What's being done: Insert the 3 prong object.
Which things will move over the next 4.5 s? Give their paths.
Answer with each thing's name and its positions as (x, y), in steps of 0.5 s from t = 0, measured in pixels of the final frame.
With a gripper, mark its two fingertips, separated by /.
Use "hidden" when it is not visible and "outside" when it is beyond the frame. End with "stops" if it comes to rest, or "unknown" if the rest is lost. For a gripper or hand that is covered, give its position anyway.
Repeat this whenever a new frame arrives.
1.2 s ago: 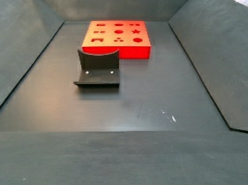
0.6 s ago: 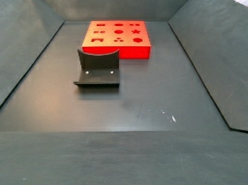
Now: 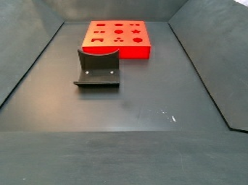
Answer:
brown three-prong peg: hidden (114, 5) (114, 7) (114, 11) (116, 17) (117, 19) (118, 21) (120, 23) (121, 28) (122, 33)
robot gripper: outside outside (106, 2)/(123, 3) (106, 6)/(122, 7) (108, 15)/(124, 16) (110, 17)/(125, 18) (111, 19)/(126, 20) (112, 21)/(128, 23) (114, 26)/(129, 28) (115, 32)/(130, 33)

